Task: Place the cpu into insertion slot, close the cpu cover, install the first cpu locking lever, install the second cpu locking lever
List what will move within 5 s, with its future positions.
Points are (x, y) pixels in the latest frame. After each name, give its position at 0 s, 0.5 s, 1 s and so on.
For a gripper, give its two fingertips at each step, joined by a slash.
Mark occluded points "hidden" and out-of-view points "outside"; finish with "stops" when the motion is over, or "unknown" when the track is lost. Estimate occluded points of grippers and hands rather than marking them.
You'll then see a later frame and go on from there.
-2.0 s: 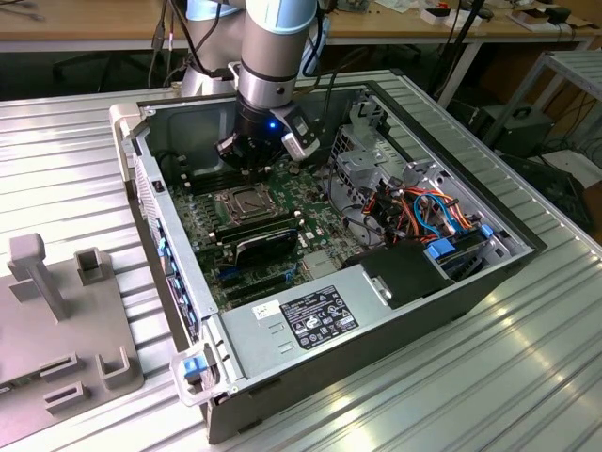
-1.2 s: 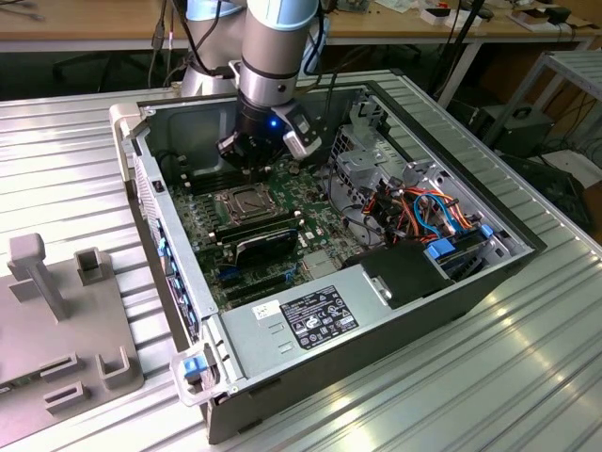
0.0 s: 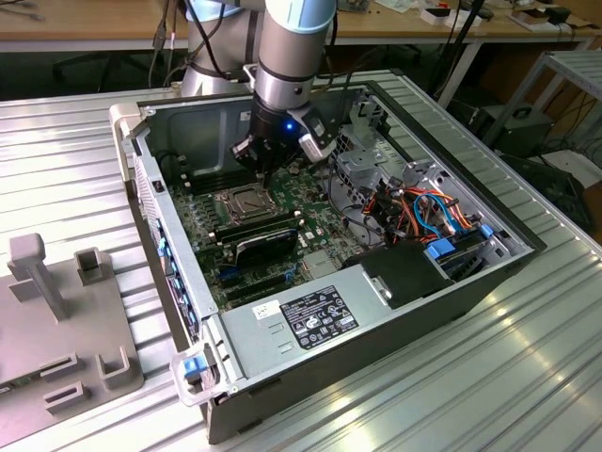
gripper: (265, 188)/(265, 188) (269, 194)/(269, 194) (272, 199)/(272, 199) (273, 200)/(272, 200) (273, 200)/(272, 200) (273, 200)/(273, 200) (276, 200)/(276, 200) (279, 204)/(279, 204) (282, 209)/(282, 209) (281, 210)/(280, 210) (274, 212)/(274, 212)

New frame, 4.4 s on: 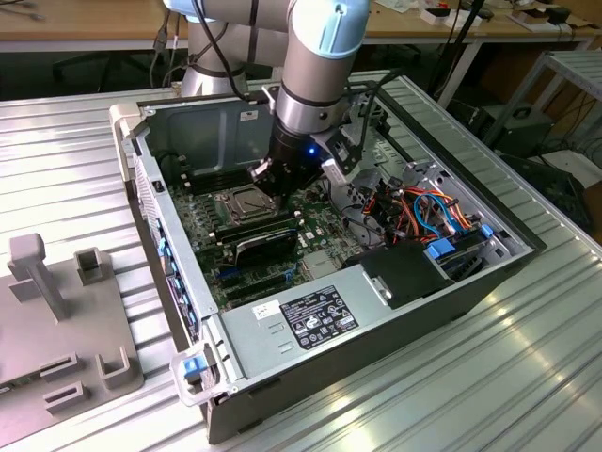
metal cpu locking lever: (259, 206) (258, 207) (258, 207) (258, 208) (258, 208) (257, 208) (257, 208) (257, 208) (255, 212) (254, 215) (253, 217)
gripper: (281, 209)/(281, 210) (277, 211)/(277, 211) (267, 214)/(266, 214) (265, 213)/(265, 213) (266, 212)/(265, 212) (268, 210)/(268, 210) (273, 211)/(272, 211) (273, 214)/(272, 214) (264, 217)/(264, 217) (255, 221)/(254, 221) (247, 225)/(247, 225)

